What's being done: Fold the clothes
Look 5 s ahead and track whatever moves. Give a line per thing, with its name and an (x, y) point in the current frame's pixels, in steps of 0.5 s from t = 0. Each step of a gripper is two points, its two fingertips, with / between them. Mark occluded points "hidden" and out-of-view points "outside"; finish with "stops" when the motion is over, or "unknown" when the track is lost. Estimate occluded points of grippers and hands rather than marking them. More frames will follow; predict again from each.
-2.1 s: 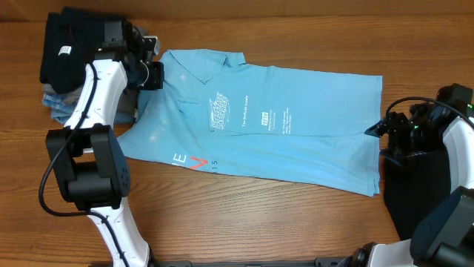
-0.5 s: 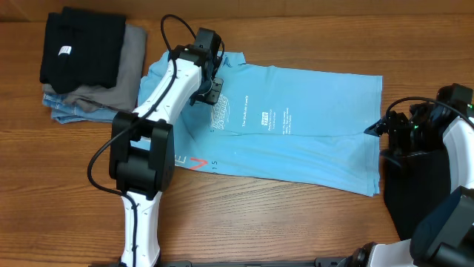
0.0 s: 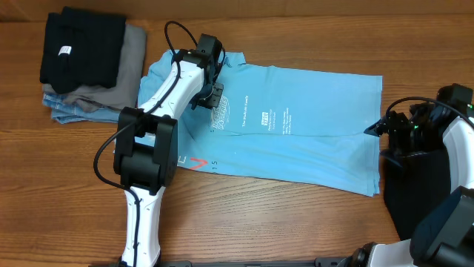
light blue T-shirt: (262, 121) (262, 121) (262, 120) (262, 120) (262, 120) (262, 120) (256, 121) (251, 121) (252, 122) (258, 128) (269, 135)
robot's left gripper: (202, 101)/(209, 103) (205, 99)/(205, 99) (211, 81)/(216, 82) (193, 94)/(208, 97) (183, 128)/(198, 131) (180, 131)/(197, 132) (169, 131)/(185, 131) (164, 121)/(181, 122) (161, 91)/(183, 91) (159, 89)/(183, 90) (175, 60)/(201, 63)
robot's right gripper: (365, 132)/(381, 152) (365, 132)/(381, 152) (365, 132)/(381, 151) (362, 131)/(379, 148) (362, 138)/(376, 150) (360, 150)/(368, 157) (369, 144)/(371, 146) (361, 120)/(372, 131) (341, 177)/(346, 182) (365, 198)/(365, 198) (381, 148)/(389, 159)

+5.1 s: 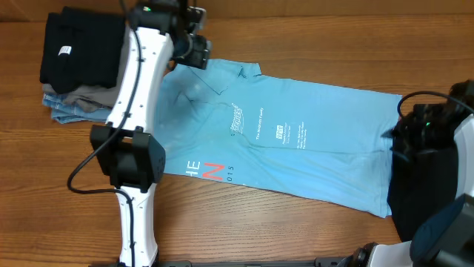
robot's left gripper: (184, 57)/(208, 62) (210, 80)/(226, 87) (215, 87)/(219, 88) (212, 83)/(212, 83) (205, 71)/(205, 71) (205, 76)/(221, 83) (212, 85)/(212, 85) (199, 68)/(199, 68) (197, 74)/(197, 74) stops
robot's right gripper: (381, 136)/(389, 148) (376, 127)/(385, 140) (376, 126)/(385, 139) (380, 118)/(390, 132) (393, 93)/(405, 105) (386, 98)/(399, 112) (388, 94)/(401, 108) (393, 88)/(407, 101) (392, 89)/(406, 100) (386, 92)/(398, 100) (390, 98)/(390, 98)

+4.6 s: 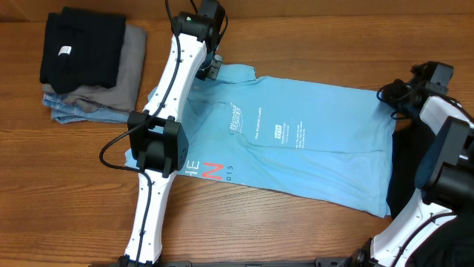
light blue T-shirt: (272, 136) (272, 136) (272, 137) (268, 141) (259, 150) (259, 156) stops
robot's left gripper: (200, 75)/(200, 75) (196, 76)/(196, 76) (176, 69)/(176, 69) (176, 89)/(176, 89) (161, 120)/(161, 120) (146, 121)/(146, 121) (133, 134)/(162, 136) (158, 135)/(184, 137) (150, 141)/(177, 140) (167, 141)/(191, 141) (186, 157)/(202, 161)
robot's right gripper: (384, 93)/(393, 98) (390, 97)/(390, 97) (397, 93)/(397, 93) (390, 122)/(390, 122) (398, 155)/(398, 155) (401, 167)/(402, 168) (393, 164)/(408, 174) (369, 132)/(380, 143) (355, 125)/(367, 135) (346, 122)/(359, 132) (346, 122)/(359, 132)

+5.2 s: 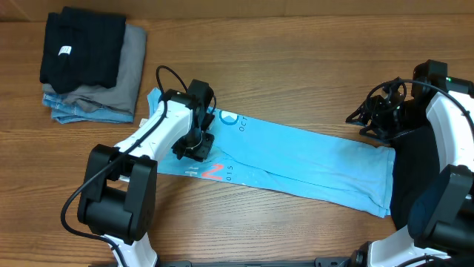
robot's left gripper: (189, 156)/(200, 159) (191, 165)/(191, 165) (204, 153)/(204, 153) (208, 151)/(227, 160) (166, 141)/(197, 147) (163, 142)/(184, 139) (168, 150)/(169, 150) (118, 109)/(149, 99) (132, 96)/(146, 94) (158, 98)/(170, 99) (148, 99)/(153, 99)

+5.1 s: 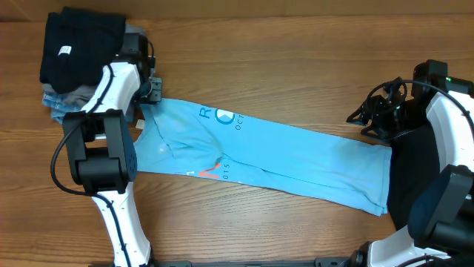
light blue T-shirt: (256, 154) (256, 154) (255, 153) (254, 150) (240, 150) (221, 150) (216, 150) (216, 150) (224, 150) (245, 148) (229, 150)
robot's left gripper: (141, 99)/(153, 100) (132, 76)/(145, 76) (163, 94)/(163, 94) (152, 122)/(153, 122) (135, 134)/(135, 134) (111, 140)/(113, 139) (103, 133)/(124, 123) (104, 109)/(124, 98) (92, 93)/(113, 82) stops
robot's right gripper: (347, 121)/(360, 132) (371, 127)/(385, 140) (368, 156)/(369, 158) (372, 147)/(372, 148) (357, 120)/(363, 128) (364, 125)/(377, 137) (342, 146)/(354, 155) (324, 149)/(329, 155) (342, 151)/(342, 152) (377, 128)/(377, 128) (308, 128)/(308, 128)

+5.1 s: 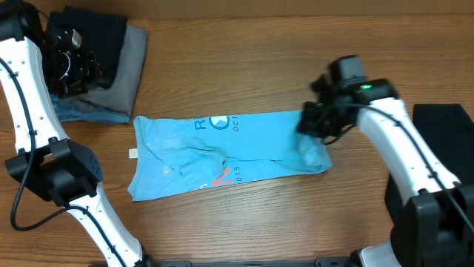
robot's left gripper: (91, 91)/(111, 80) (91, 91)/(112, 80) (93, 90)/(113, 79) (93, 90)/(113, 79) (93, 90)/(113, 79) (93, 90)/(113, 79) (82, 83)/(107, 71) (106, 144)/(134, 129) (131, 158)/(155, 148) (153, 154)/(166, 147) (159, 156)/(160, 156)
robot's right gripper: (293, 132)/(293, 132) (254, 145)/(255, 145) (232, 143)/(247, 145) (270, 131)/(282, 136) (247, 140)/(254, 142) (222, 119)/(232, 122) (250, 137)/(263, 141) (260, 125)/(277, 125) (262, 127)/(280, 128) (262, 126)/(280, 128) (267, 123)/(284, 126)

